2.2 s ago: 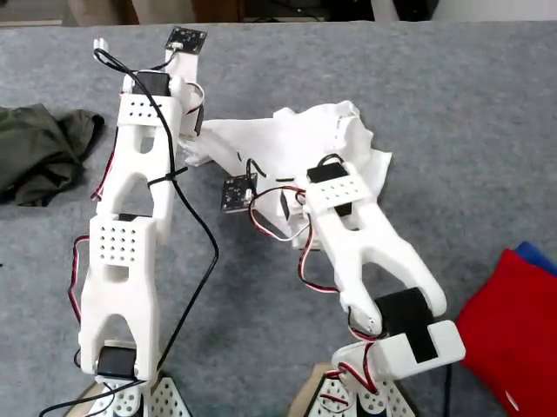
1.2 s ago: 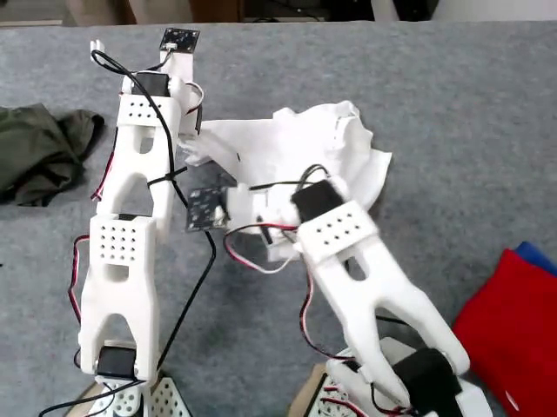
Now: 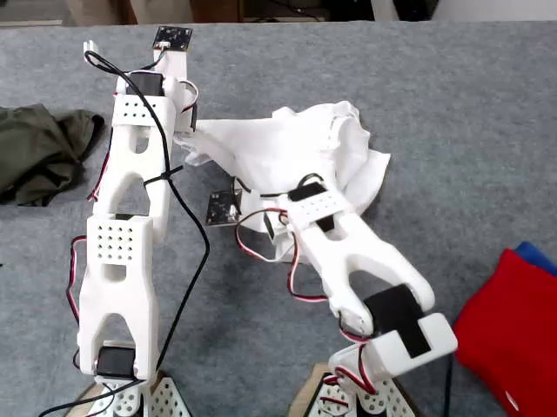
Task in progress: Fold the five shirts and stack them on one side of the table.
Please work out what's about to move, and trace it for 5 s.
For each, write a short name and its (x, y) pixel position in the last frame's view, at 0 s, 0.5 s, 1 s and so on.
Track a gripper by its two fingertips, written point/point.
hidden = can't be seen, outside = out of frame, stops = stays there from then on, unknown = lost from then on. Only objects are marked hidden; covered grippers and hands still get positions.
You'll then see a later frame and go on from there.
white printed T-shirt: (298, 163) (298, 163) (298, 164) (296, 163) (284, 139) (285, 123) (324, 158) (328, 216) (294, 258) (250, 297) (247, 297)
left gripper: (178, 136)/(184, 135) (178, 136)/(184, 135) (178, 136)/(184, 135) (178, 132)/(184, 130) (173, 97)/(180, 95) (170, 61)/(178, 59) (177, 78)/(186, 77) (136, 152)/(146, 158) (141, 181)/(149, 186) (157, 199)/(164, 202) (133, 209)/(140, 211)
right gripper: (278, 234)/(300, 222) (278, 224)/(297, 214) (280, 221)/(291, 215) (298, 180)/(305, 177) (320, 75)/(330, 71) (367, 27)/(383, 18) (491, 83)/(515, 63) (546, 180)/(550, 170) (460, 190)/(476, 176) (339, 177)/(374, 157) (269, 233)/(296, 218)

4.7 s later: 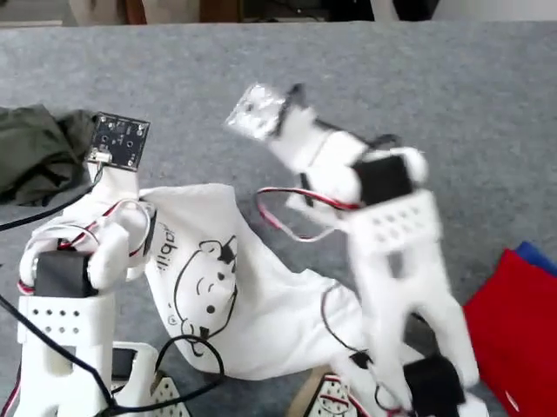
white printed T-shirt: (247, 297) (246, 297) (246, 294) (266, 268) (269, 274) (264, 289) stops
left gripper: (138, 201)/(144, 203) (130, 214)/(137, 216) (130, 215)/(137, 217) (143, 215)/(150, 218) (161, 230)/(167, 233) (148, 256)/(154, 258) (149, 268)/(155, 271) (150, 270)/(156, 273) (152, 276)/(158, 279) stops
right gripper: (301, 197)/(332, 178) (248, 257)/(272, 244) (268, 261)/(275, 257) (339, 234)/(346, 231) (342, 263)/(351, 259) (318, 295)/(335, 287) (311, 265)/(332, 256) (276, 215)/(296, 206) (235, 218)/(255, 209) (225, 221)/(244, 211) (240, 201)/(260, 192)

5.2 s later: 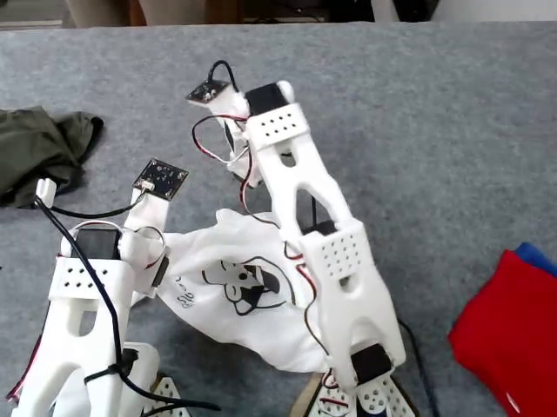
white printed T-shirt: (264, 287) (264, 287) (264, 278) (265, 270) (265, 263) (265, 263) (265, 262) (265, 261) (266, 250) (266, 239) (265, 241)
left gripper: (152, 276)/(158, 279) (152, 276)/(158, 279) (152, 276)/(158, 278) (152, 275)/(158, 278) (152, 274)/(158, 277) (152, 273)/(158, 276) (152, 270)/(159, 273) (152, 263)/(159, 266) (144, 232)/(160, 229) (135, 200)/(160, 193) (110, 204)/(134, 199)
right gripper: (247, 188)/(268, 179) (243, 235)/(259, 228) (251, 210)/(264, 205) (259, 185)/(269, 181) (264, 166)/(273, 162) (259, 170)/(273, 164) (259, 165)/(274, 159) (267, 147)/(275, 143) (286, 134)/(294, 131) (305, 122)/(312, 119) (305, 122)/(312, 119)

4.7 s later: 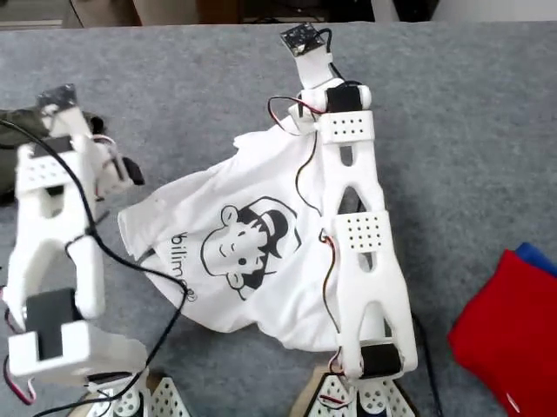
white printed T-shirt: (265, 241) (265, 241) (265, 241) (265, 241) (265, 241) (265, 241) (264, 240) (258, 234) (267, 214) (289, 188) (289, 194)
left gripper: (114, 189)/(141, 182) (107, 214)/(129, 209) (111, 227)/(130, 220) (120, 234)/(142, 227) (120, 230)/(135, 226) (122, 230)/(135, 227) (119, 225)/(127, 223) (111, 189)/(118, 187) (100, 144)/(109, 144) (88, 108)/(99, 110) (95, 114)/(107, 119)
right gripper: (305, 122)/(312, 119) (305, 122)/(312, 119) (305, 122)/(312, 119) (305, 122)/(312, 119) (305, 122)/(312, 119) (305, 122)/(312, 119) (305, 122)/(312, 119) (306, 119)/(313, 116) (360, 94)/(371, 92) (450, 56)/(467, 54) (458, 41)/(475, 38)

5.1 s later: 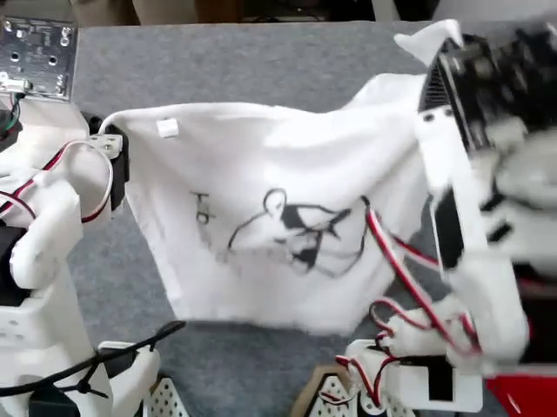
white printed T-shirt: (285, 200) (298, 176) (275, 202) (255, 218) (250, 198) (245, 178) (247, 206) (246, 187) (251, 199) (255, 212) (259, 218)
left gripper: (99, 121)/(111, 126) (62, 122)/(75, 127) (57, 126)/(70, 130) (70, 119)/(82, 123) (96, 96)/(106, 97) (122, 72)/(130, 71) (119, 122)/(128, 121) (114, 110)/(123, 109) (120, 157)/(128, 155) (126, 203)/(134, 202) (128, 220)/(136, 219)
right gripper: (449, 42)/(465, 37) (473, 73)/(491, 68) (451, 92)/(468, 87) (415, 95)/(428, 90) (372, 76)/(383, 71) (330, 56)/(338, 53) (335, 118)/(343, 115) (338, 86)/(346, 83) (336, 136)/(345, 132) (335, 185)/(343, 182) (347, 201)/(358, 196)

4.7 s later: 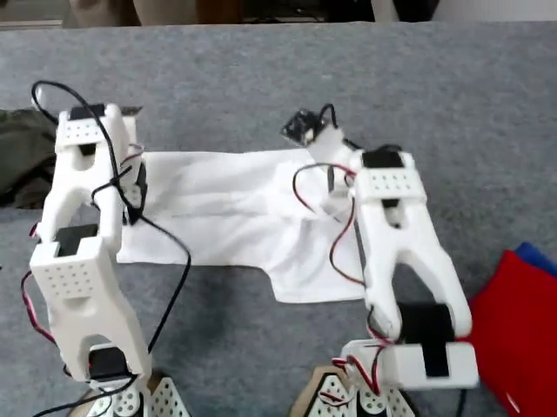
white printed T-shirt: (257, 217) (261, 218) (262, 219) (262, 219) (261, 219) (260, 219) (260, 219) (260, 219) (266, 209) (270, 192) (291, 195)
left gripper: (128, 222)/(136, 221) (128, 219)/(136, 217) (129, 217)/(137, 215) (129, 216)/(137, 215) (129, 216)/(137, 214) (129, 215)/(137, 214) (129, 215)/(137, 214) (129, 215)/(137, 214) (127, 200)/(135, 198) (97, 148)/(107, 149) (52, 130)/(64, 132)
right gripper: (334, 205)/(342, 202) (355, 199)/(368, 192) (362, 193)/(379, 185) (348, 188)/(367, 181) (334, 183)/(355, 177) (327, 181)/(347, 176) (331, 183)/(345, 179) (334, 185)/(342, 182) (352, 133)/(360, 130) (399, 95)/(410, 90) (470, 118)/(487, 112)

